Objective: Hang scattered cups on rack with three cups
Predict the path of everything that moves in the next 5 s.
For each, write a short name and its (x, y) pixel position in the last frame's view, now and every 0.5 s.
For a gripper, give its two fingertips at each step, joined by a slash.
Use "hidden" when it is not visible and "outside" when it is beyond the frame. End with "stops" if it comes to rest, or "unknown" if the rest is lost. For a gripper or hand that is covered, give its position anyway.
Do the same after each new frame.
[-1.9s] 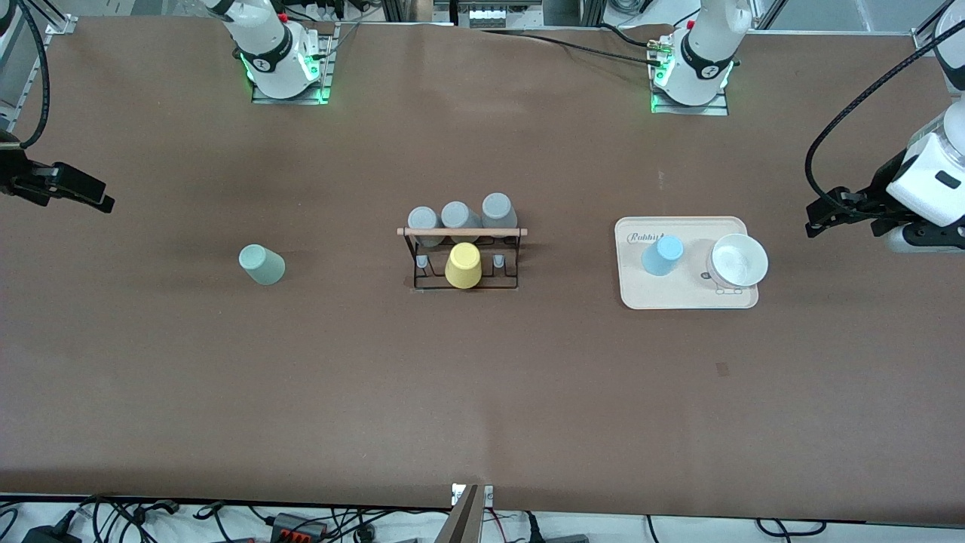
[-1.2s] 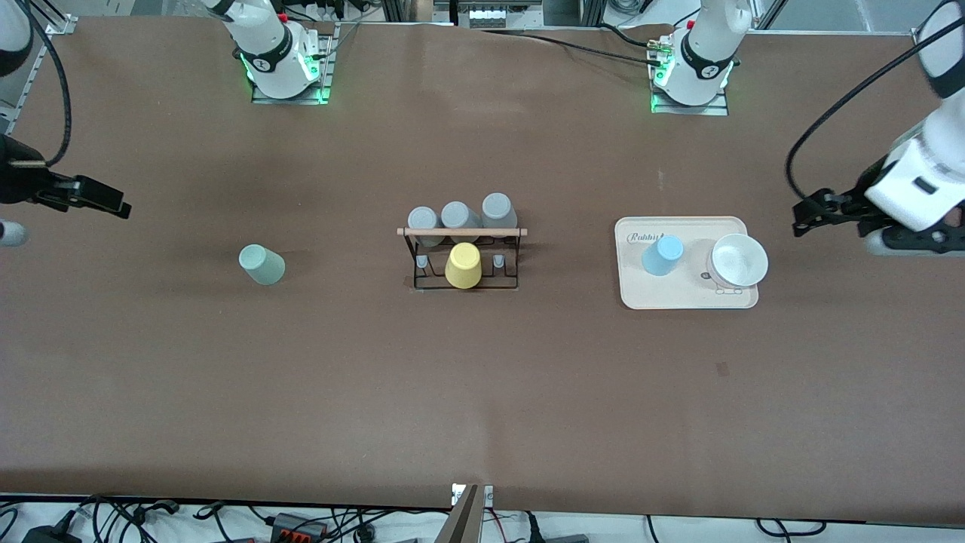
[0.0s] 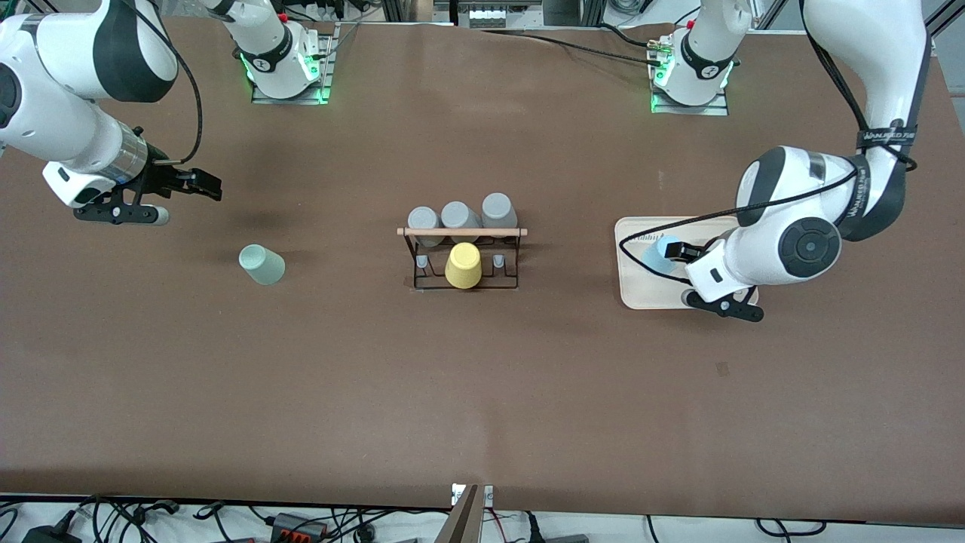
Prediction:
light blue cup: (662, 255) (662, 255) (662, 255) (660, 257) (659, 259) (658, 262) (667, 278) (649, 312) (585, 303) (526, 281) (501, 268)
robot's left gripper: (675, 257)/(719, 267) (660, 257)/(701, 266) (655, 247)/(695, 256) (651, 244)/(689, 252) (650, 243)/(682, 250) (652, 248)/(678, 254) (663, 262)/(693, 269) (644, 294)/(676, 304) (579, 281)/(610, 295) (515, 253)/(544, 269) (500, 246)/(528, 262)
robot's right gripper: (170, 194)/(217, 196) (175, 194)/(220, 197) (180, 196)/(225, 198) (185, 200)/(229, 202) (187, 201)/(231, 203) (187, 202)/(231, 204) (187, 203)/(231, 204) (188, 207)/(232, 209) (217, 238)/(258, 239) (235, 253)/(275, 250) (234, 255)/(274, 253)

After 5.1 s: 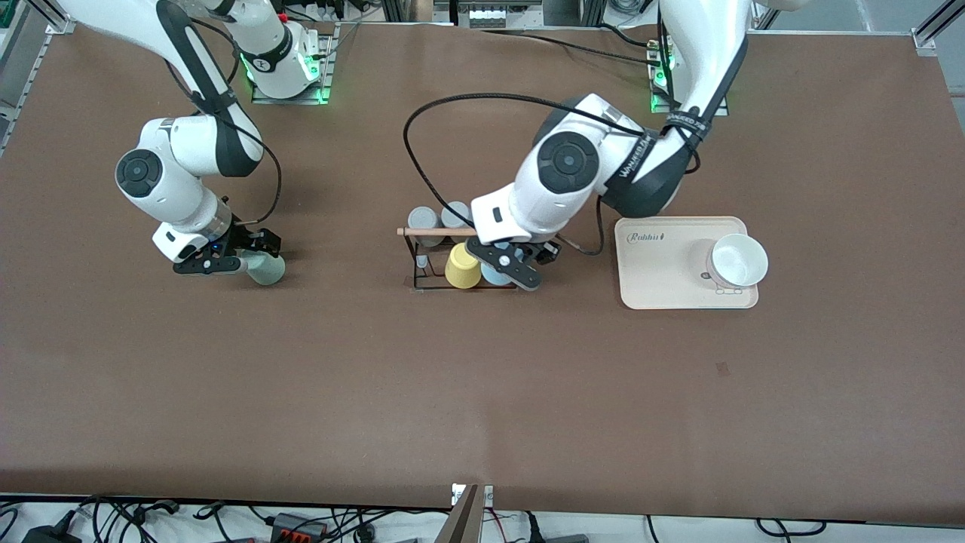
mint green cup: (262, 264) (262, 264) (262, 266) (261, 267) (261, 267) (258, 268) (251, 264) (243, 246) (258, 229) (314, 232) (369, 238)
robot's left gripper: (495, 239)/(523, 256) (504, 234)/(531, 251) (498, 232)/(524, 250) (495, 238)/(521, 255) (492, 239)/(520, 257) (498, 240)/(539, 265) (637, 280)/(690, 293) (764, 286)/(821, 286) (812, 247)/(872, 244) (800, 232)/(858, 230) (801, 223)/(860, 220)
robot's right gripper: (235, 256)/(274, 254) (238, 258)/(276, 256) (239, 259)/(274, 257) (244, 261)/(270, 259) (243, 261)/(270, 259) (240, 263)/(267, 262) (232, 258)/(260, 256) (218, 242)/(248, 240) (231, 213)/(265, 212) (280, 211)/(313, 214) (351, 225)/(384, 231)

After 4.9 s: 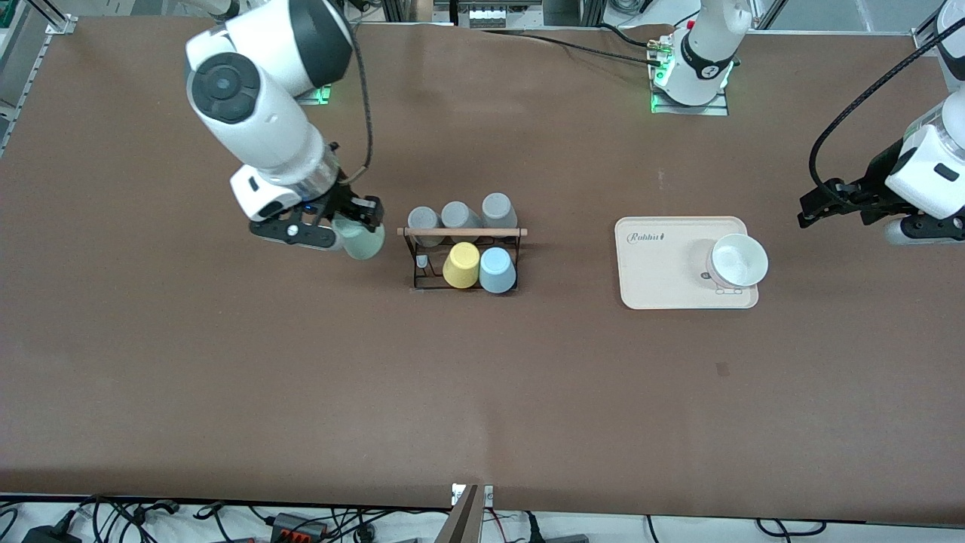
mint green cup: (357, 235) (403, 247) (413, 257) (421, 261) (421, 261) (422, 263) (423, 266) stops
robot's left gripper: (802, 223)/(860, 221) (799, 225)/(857, 222) (809, 227)/(869, 224) (816, 220)/(876, 218) (832, 219)/(892, 214) (825, 212)/(883, 207) (790, 230)/(848, 229) (790, 189)/(853, 191) (803, 210)/(865, 210) (815, 210)/(879, 209) (819, 212)/(883, 210)
robot's right gripper: (336, 221)/(369, 227) (385, 232)/(417, 239) (394, 242)/(425, 249) (405, 245)/(436, 252) (405, 247)/(435, 254) (406, 250)/(435, 255) (400, 250)/(441, 258) (343, 251)/(390, 262) (164, 230)/(222, 233) (37, 197)/(100, 204) (42, 199)/(103, 204)

